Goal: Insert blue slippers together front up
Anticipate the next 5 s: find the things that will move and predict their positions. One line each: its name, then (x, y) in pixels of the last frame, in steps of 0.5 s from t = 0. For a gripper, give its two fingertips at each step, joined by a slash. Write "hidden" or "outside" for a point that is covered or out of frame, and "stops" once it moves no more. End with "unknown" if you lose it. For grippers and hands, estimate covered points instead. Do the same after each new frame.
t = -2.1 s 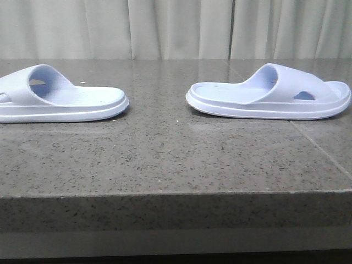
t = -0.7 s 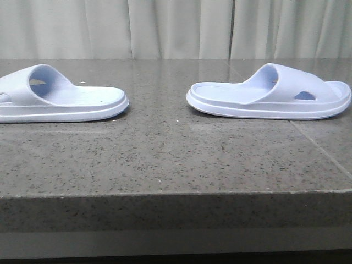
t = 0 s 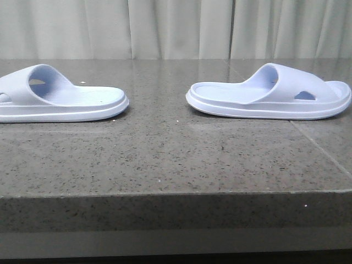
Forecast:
pale blue slipper: (53, 97) (53, 97) (53, 97) (52, 97) (52, 97) (56, 96) (60, 95) (66, 96) (80, 94) (94, 92) (103, 91)
left gripper: outside outside outside outside outside outside (5, 78)/(2, 96) outside outside outside (46, 50)/(27, 65)

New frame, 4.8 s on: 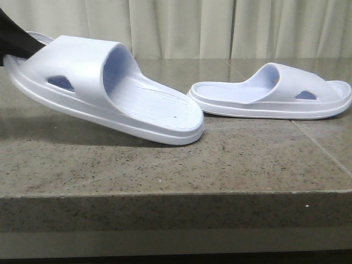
pale blue slipper: (103, 91) (103, 91) (103, 91) (103, 91) (105, 92) (112, 93) (143, 98) (140, 101) (131, 102) (139, 100) (150, 101)
pale blue slipper: (271, 95) (271, 95) (271, 95) (273, 93) (276, 86) (279, 78) (278, 60) (214, 73) (175, 85) (187, 82) (204, 80)
left gripper: (46, 50)/(27, 65) (46, 50)/(27, 65) (46, 50)/(27, 65) (47, 51)/(28, 67) (47, 53)/(29, 70) (54, 59)/(37, 75) (86, 75)/(70, 89) (84, 84)/(70, 97) (76, 86)/(62, 100) (82, 84)/(68, 97) (94, 82)/(77, 99)
right gripper: outside outside outside (347, 70)/(351, 94) (340, 61)/(349, 81) (336, 49)/(348, 66) (346, 25)/(351, 41) (272, 51)/(283, 65) (229, 74)/(240, 88) (235, 66)/(249, 82) (262, 53)/(279, 73)

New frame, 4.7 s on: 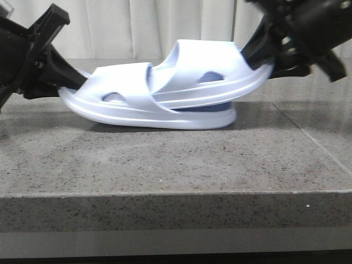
pale blue slipper: (145, 100) (153, 102) (161, 105) (167, 107) (167, 109) stops
pale blue slipper: (197, 79) (208, 81) (219, 83) (228, 84) stops
left gripper: (87, 82)/(74, 96) (97, 82)/(79, 101) (107, 82)/(85, 106) (115, 82)/(90, 110) outside outside outside outside outside outside outside
right gripper: (242, 58)/(259, 75) (275, 50)/(292, 72) (307, 42)/(325, 68) (333, 36)/(351, 65) outside outside outside outside outside outside outside

